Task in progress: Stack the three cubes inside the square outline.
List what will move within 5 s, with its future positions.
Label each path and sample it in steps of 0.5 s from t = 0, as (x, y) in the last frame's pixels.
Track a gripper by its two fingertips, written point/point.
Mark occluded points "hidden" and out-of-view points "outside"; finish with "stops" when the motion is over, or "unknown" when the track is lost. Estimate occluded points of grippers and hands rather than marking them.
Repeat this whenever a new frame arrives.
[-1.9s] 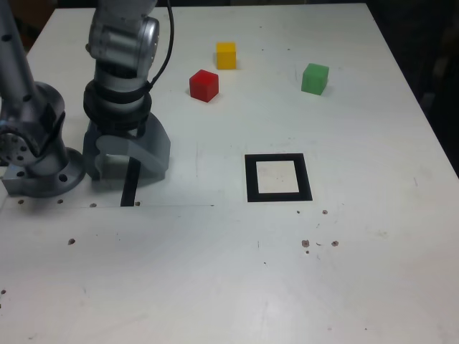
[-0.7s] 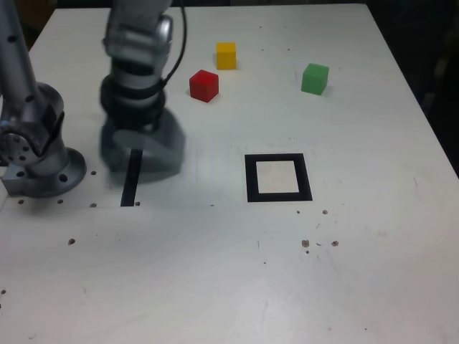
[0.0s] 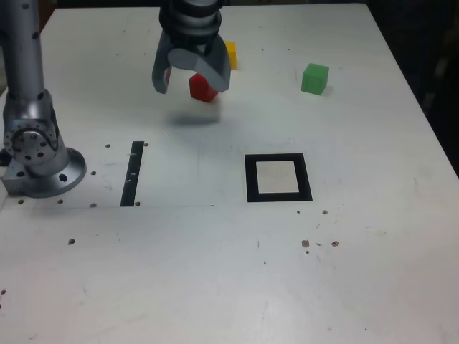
red cube: (204, 86) (204, 86) (204, 86) (208, 86) (214, 85) (222, 92) (233, 103) (254, 127) (271, 149) (272, 157) (273, 166)
gripper: (222, 98)/(168, 82) (216, 104)/(172, 83) (207, 111)/(175, 90) (216, 109)/(192, 94) (218, 104)/(202, 95) (221, 102)/(207, 97) (242, 131)/(225, 127) (267, 156)/(249, 153) (275, 175)/(257, 171) (278, 189)/(258, 185) (311, 199)/(253, 185)

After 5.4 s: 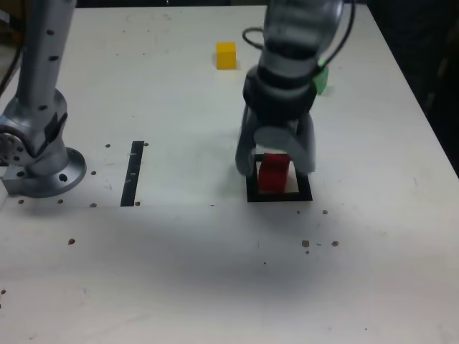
yellow cube: (226, 56) (226, 56) (226, 56) (225, 56) (224, 56) (223, 56) (229, 59) (239, 65) (250, 70) (270, 142) (268, 150)
gripper: (316, 173)/(252, 161) (277, 103)/(219, 95) (237, 59)/(187, 56) (246, 55)/(202, 48) (250, 70)/(216, 63) (237, 65)/(212, 60) (233, 65)/(220, 62) (243, 52)/(229, 50) (259, 86)/(241, 83) (277, 156)/(259, 149) (274, 164)/(257, 157)

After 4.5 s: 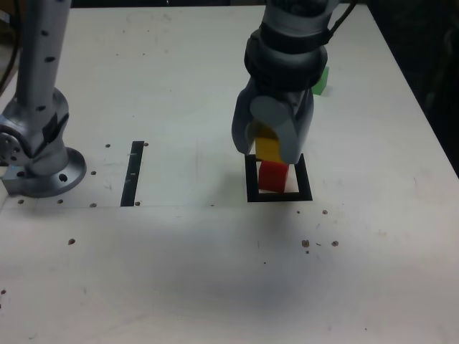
yellow cube: (270, 142) (268, 150) (272, 150) (275, 152) stops
gripper: (277, 156)/(259, 149) (274, 164)/(257, 157) (276, 164)/(260, 157) (293, 172)/(265, 162) (317, 180)/(258, 157) (319, 117)/(256, 98) (327, 78)/(275, 59) (330, 93)/(287, 75) (335, 93)/(295, 78) (327, 90)/(306, 83) (320, 91)/(311, 89)

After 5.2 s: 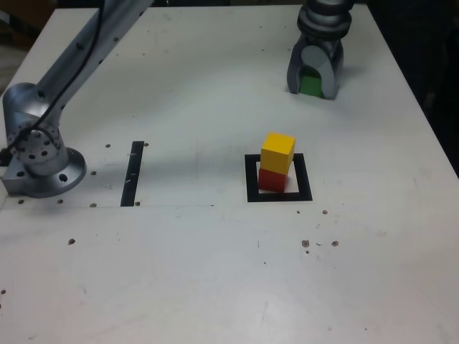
green cube: (312, 81) (309, 61) (288, 81) (279, 111) (277, 129) (279, 130) (279, 128) (277, 126) (277, 127) (278, 129) (279, 130)
gripper: (316, 91)/(309, 89) (313, 72)/(305, 69) (287, 92)/(278, 89) (281, 133)/(271, 129) (276, 143)/(267, 140) (286, 142)/(271, 137) (287, 140)/(267, 133) (289, 139)/(268, 132) (292, 148)/(269, 140) (328, 160)/(262, 137) (305, 117)/(236, 97)

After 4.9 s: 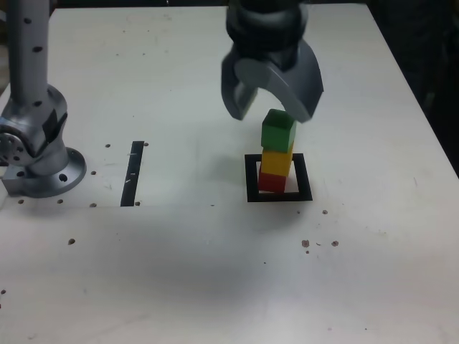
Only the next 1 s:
gripper: (318, 130)/(250, 109) (213, 112)/(148, 92) (156, 165)/(95, 147)

